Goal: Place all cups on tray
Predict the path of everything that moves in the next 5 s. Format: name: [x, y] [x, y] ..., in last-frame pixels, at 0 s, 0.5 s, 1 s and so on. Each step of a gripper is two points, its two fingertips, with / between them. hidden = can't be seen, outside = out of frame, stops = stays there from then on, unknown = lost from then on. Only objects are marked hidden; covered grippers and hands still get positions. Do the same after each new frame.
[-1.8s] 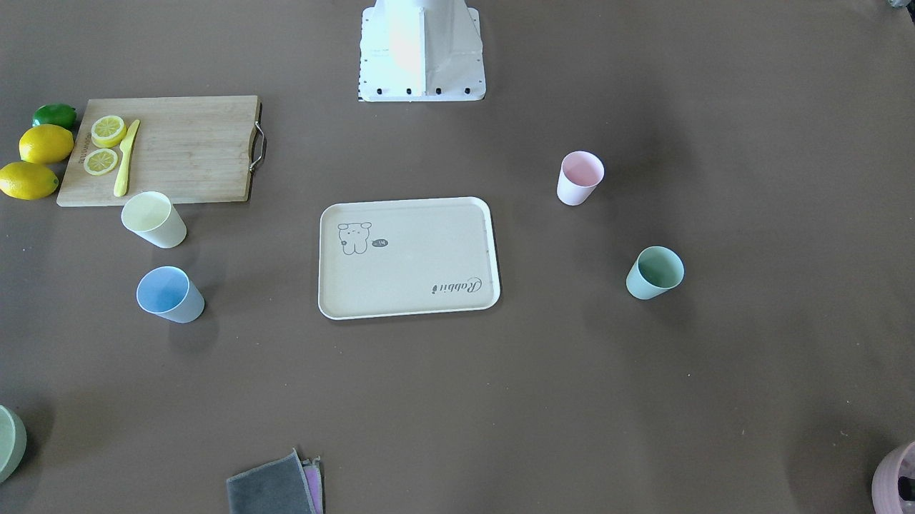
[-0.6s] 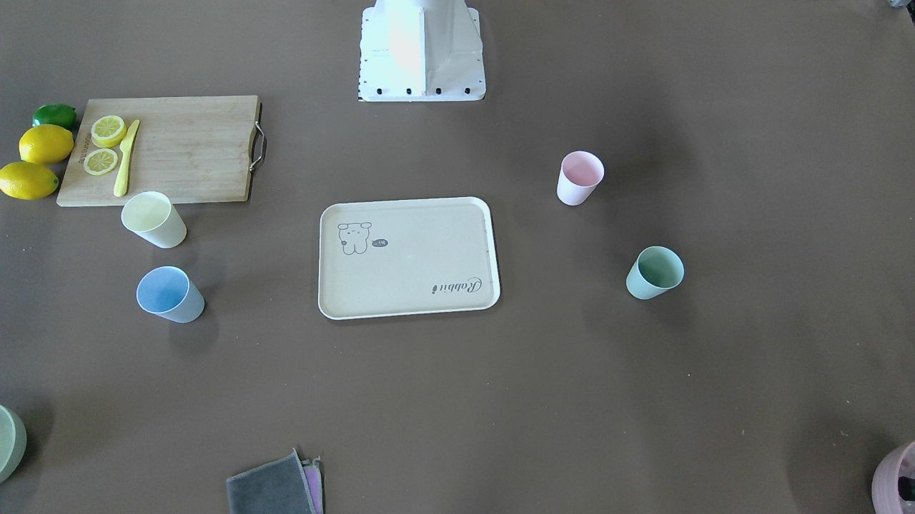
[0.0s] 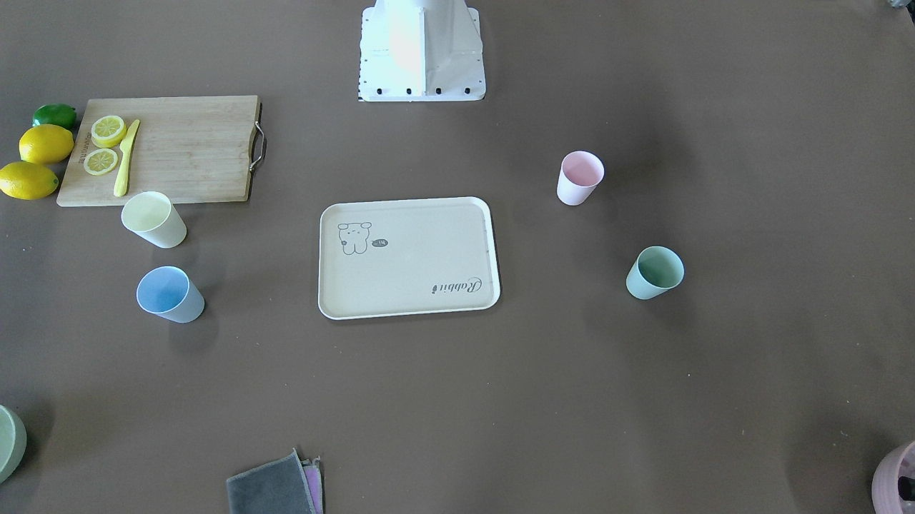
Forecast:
robot's left gripper: outside outside outside outside [872, 219]/[826, 218] [780, 212]/[736, 210] [705, 191]/[662, 188] [681, 183]/[639, 180] [671, 175]/[629, 171] [661, 165]/[622, 161] [644, 160]/[608, 155]
robot's right gripper: outside outside outside outside outside outside [87, 238]/[27, 242] [129, 226]/[72, 233] [149, 216]/[95, 223] [151, 215]/[113, 220] [144, 221]/[143, 221]

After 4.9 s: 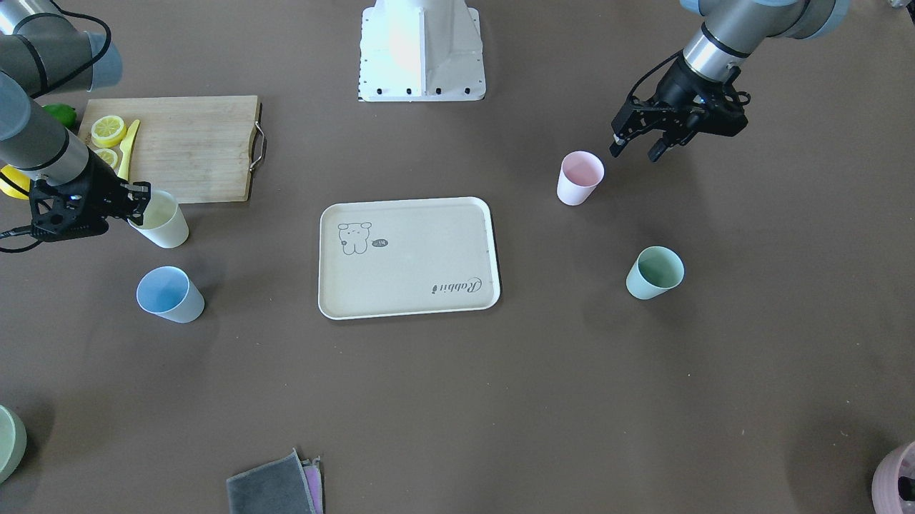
pale yellow cup: [157, 218] [161, 215] [165, 211] [199, 206] [274, 204] [332, 220] [353, 231] [356, 237] stops
pink cup: [579, 177] [579, 177] [579, 177] [578, 176] [572, 171] [541, 169] [503, 175] [466, 182] [453, 191] [453, 202] [453, 213]
robot's left gripper: [646, 160]/[611, 156] [630, 160]/[594, 156] [617, 174]/[582, 171] [601, 186]/[590, 185] [590, 176]/[588, 176] [559, 175]/[557, 175] [518, 174]/[517, 174] [475, 182]/[473, 182] [476, 201]/[474, 201] [474, 211]/[470, 211] [495, 204]/[451, 207]
robot's right gripper: [142, 220]/[140, 221] [148, 218]/[146, 219] [145, 212]/[143, 213] [177, 211]/[176, 211] [256, 205]/[254, 205] [322, 220]/[321, 221] [347, 236]/[335, 237] [328, 232]/[277, 234] [200, 260]/[140, 265] [131, 291]/[70, 293] [149, 295]/[90, 295]

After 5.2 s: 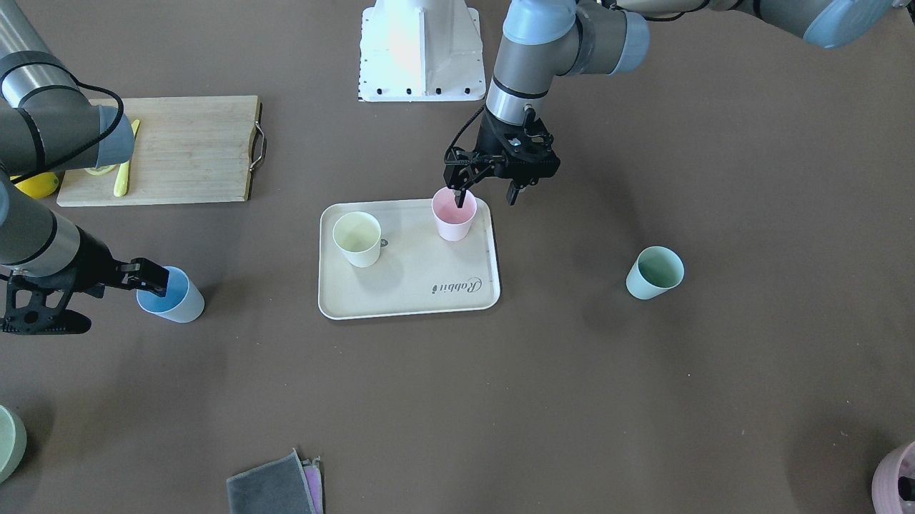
blue cup: [170, 294] [170, 294] [183, 284] [204, 267] [235, 255] [259, 253] [280, 255] [313, 264] [346, 274] [361, 278] [360, 277]
green cup: [655, 273] [655, 273] [655, 273] [655, 273] [655, 273] [655, 273] [653, 273] [637, 272] [620, 270] [576, 263] [509, 250]
robot's left gripper: [507, 204]/[459, 206] [579, 207]/[523, 207] [689, 240]/[628, 235] [735, 282]/[679, 276] [725, 286]/[676, 281] [703, 274]/[659, 270] [665, 264]/[661, 264] [647, 265]/[646, 265] [637, 270]/[635, 270] [607, 268]/[606, 268] [530, 250]/[529, 250]
robot's right gripper: [163, 291]/[105, 292] [169, 298]/[138, 300] [163, 293]/[161, 293] [186, 274]/[184, 275] [215, 261]/[213, 262] [252, 255]/[250, 256] [272, 279]/[270, 280] [318, 294]/[316, 294] [347, 276]/[345, 276] [350, 286]/[317, 287] [291, 301]/[233, 302]

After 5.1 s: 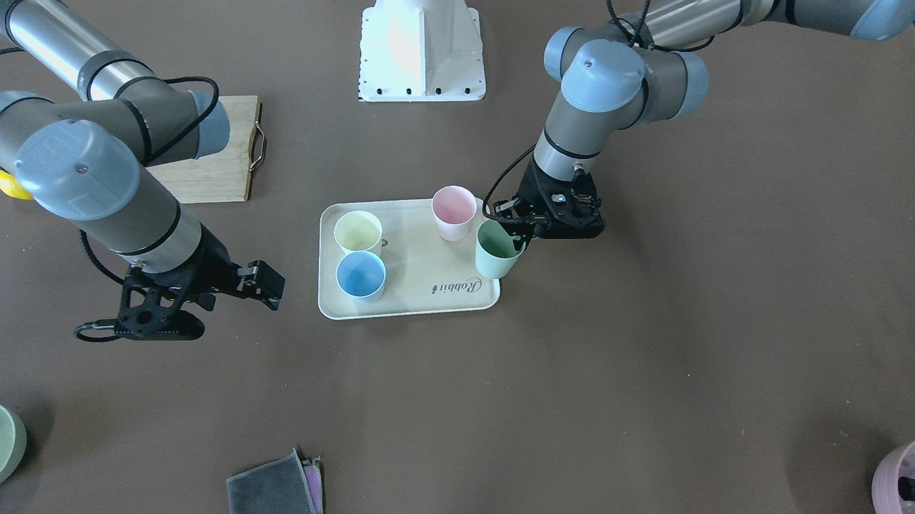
green cup: [499, 248] [485, 262] [472, 276] stops
robot's left gripper: [520, 248]/[519, 248] [493, 258]/[492, 258] [500, 267]/[481, 268] [584, 271]/[528, 264] [732, 298]/[669, 293] [866, 300]/[798, 295] outside outside outside outside outside
robot's right gripper: [278, 303]/[219, 304] [226, 317]/[164, 318] [181, 317]/[119, 316] [110, 312]/[48, 311] [21, 286]/outside outside outside outside outside outside outside

